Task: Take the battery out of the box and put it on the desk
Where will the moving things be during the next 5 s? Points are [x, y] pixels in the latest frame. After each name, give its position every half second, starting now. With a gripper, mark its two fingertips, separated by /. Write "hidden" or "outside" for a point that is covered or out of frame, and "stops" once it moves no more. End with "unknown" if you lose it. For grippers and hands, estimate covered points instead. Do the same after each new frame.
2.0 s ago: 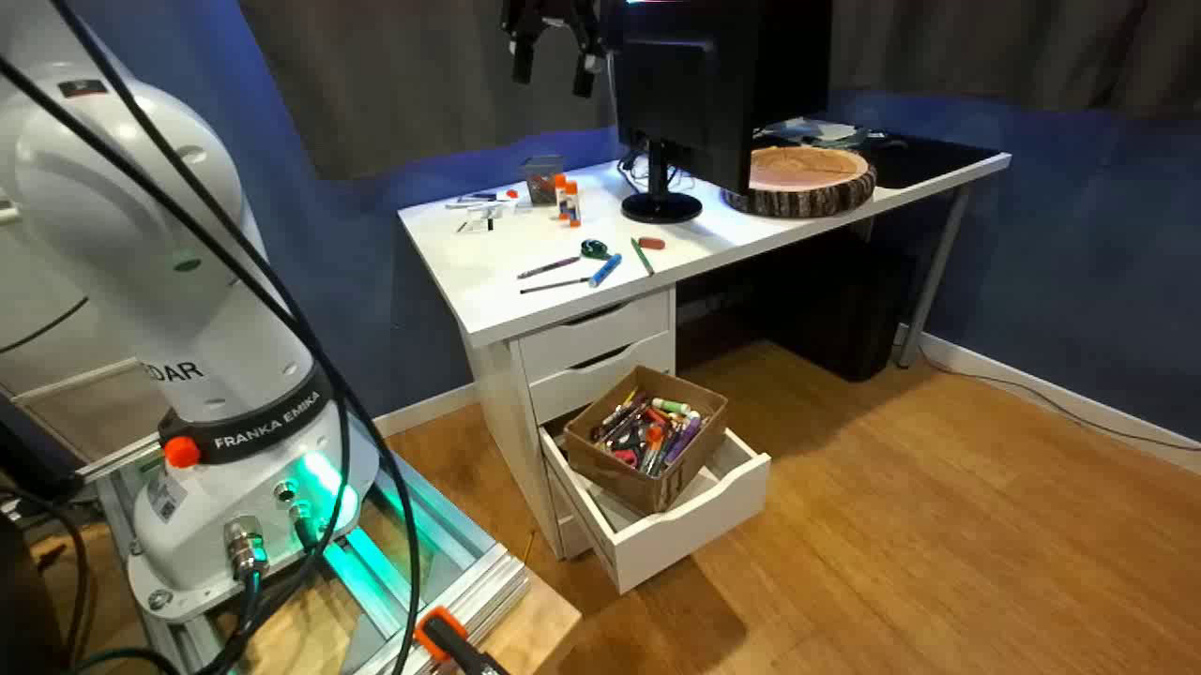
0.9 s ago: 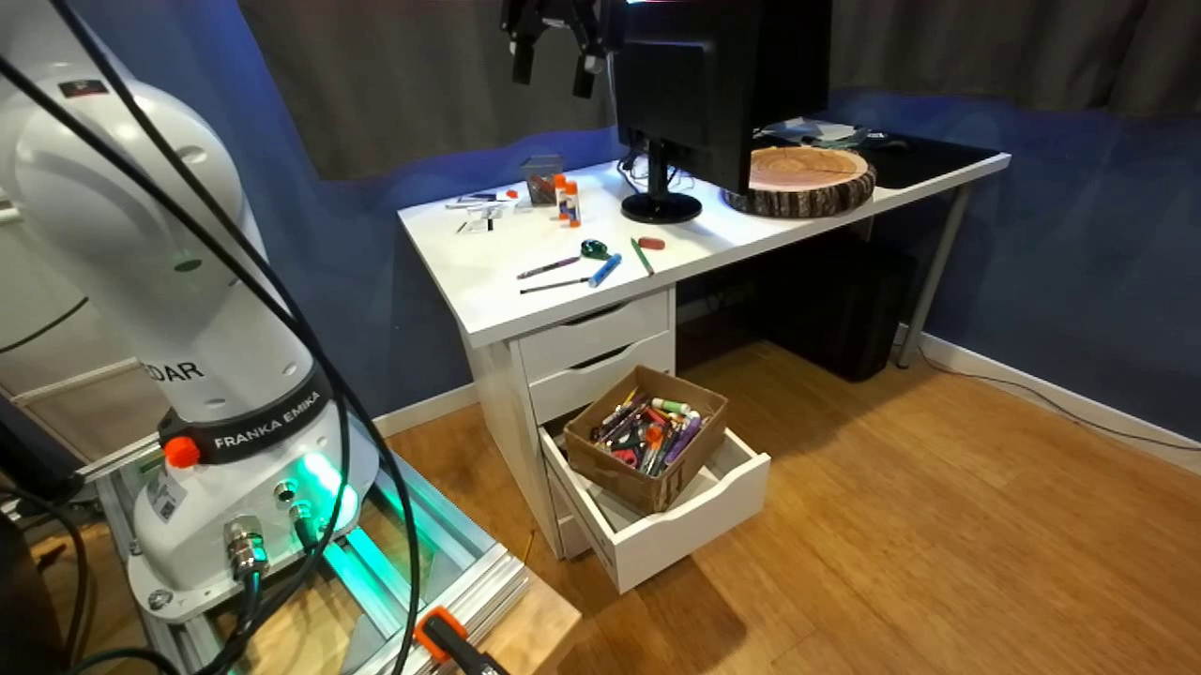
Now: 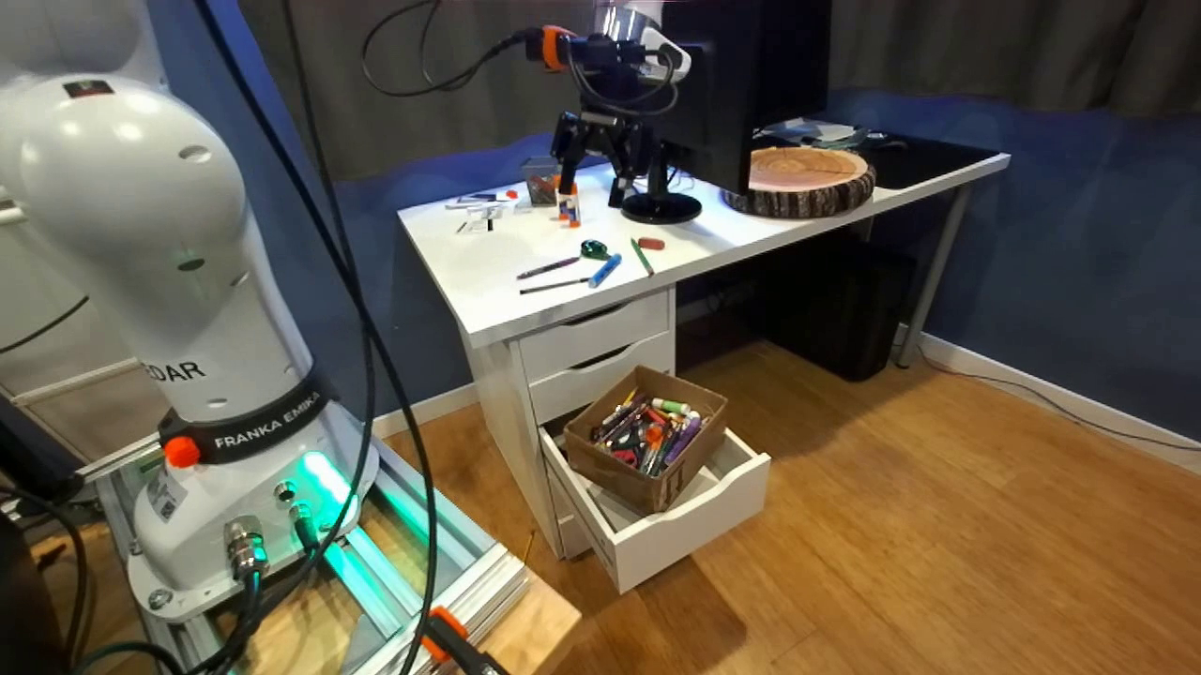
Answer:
gripper: [616, 206]/[570, 195] [641, 286]/[601, 272] [665, 321]/[626, 307] [664, 329]/[626, 315] [653, 376]/[617, 357] [643, 384]/[616, 368] [640, 385]/[623, 375] [639, 399]/[625, 390] [639, 405]/[627, 397] stops

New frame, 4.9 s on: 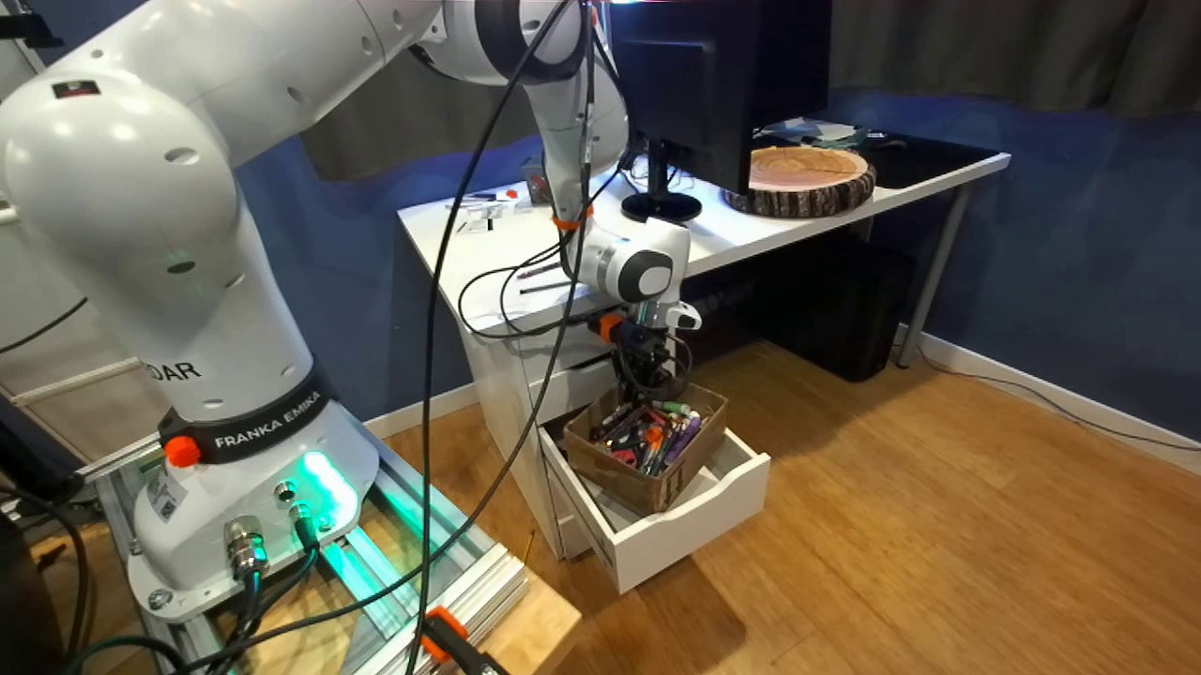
small dark battery: [634, 407] [634, 407] [634, 391] [631, 375] [632, 356] hidden hidden hidden hidden hidden hidden
gripper: [637, 406]/[629, 402] [636, 406]/[634, 404] [639, 394]/[637, 392] [632, 379]/[629, 378] [635, 351]/[632, 350] [616, 308]/[613, 308] [613, 307]/[609, 306] [582, 249]/[579, 249] [559, 244]/[556, 245] [574, 249]/[571, 250] [572, 259]/[569, 259]

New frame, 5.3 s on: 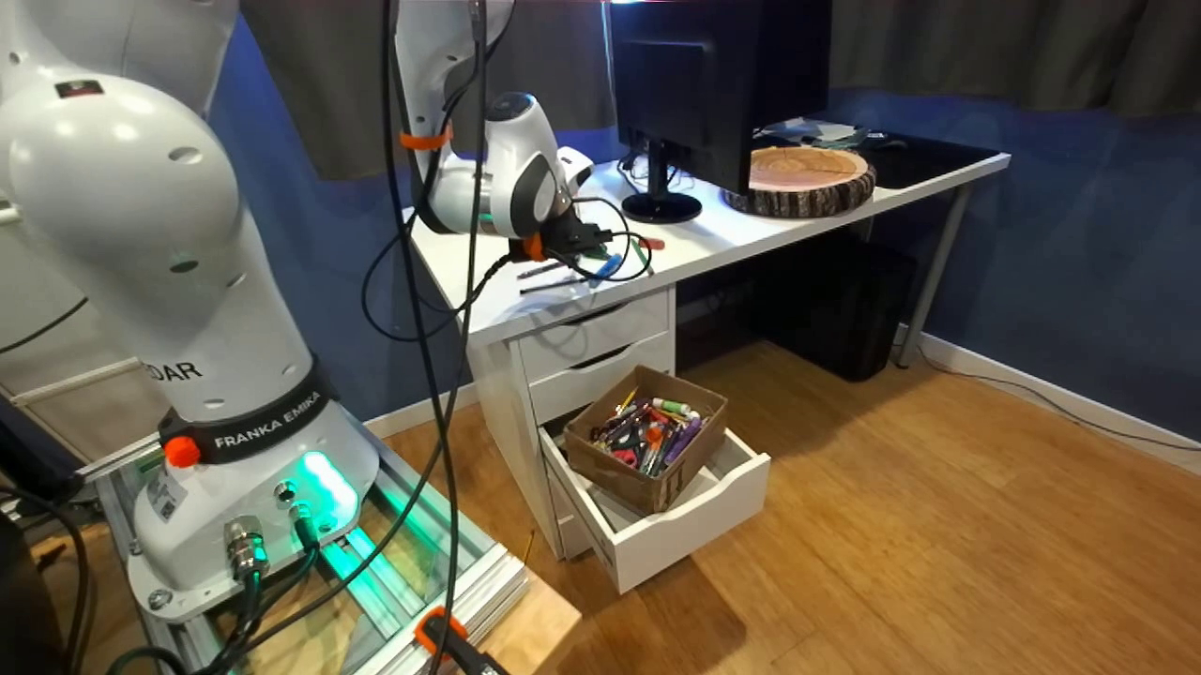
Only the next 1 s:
gripper: [573, 263]/[570, 263] [582, 264]/[565, 266] [583, 245]/[543, 250]

